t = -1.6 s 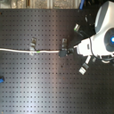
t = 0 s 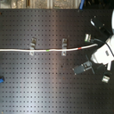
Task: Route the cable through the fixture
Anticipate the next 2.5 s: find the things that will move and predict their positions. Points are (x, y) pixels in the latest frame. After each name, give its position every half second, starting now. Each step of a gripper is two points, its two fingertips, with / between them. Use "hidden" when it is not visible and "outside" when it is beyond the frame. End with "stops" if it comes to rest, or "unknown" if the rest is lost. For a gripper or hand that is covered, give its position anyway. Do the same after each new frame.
white cable with colored marks: (49, 50) (49, 50) (48, 51) (47, 51) (46, 51) (45, 51)
robot's right gripper: (103, 50)/(104, 49) (101, 49)/(102, 48) (98, 48)/(99, 48) (96, 48)/(97, 48) (93, 47)/(94, 47) (92, 46)/(93, 47)

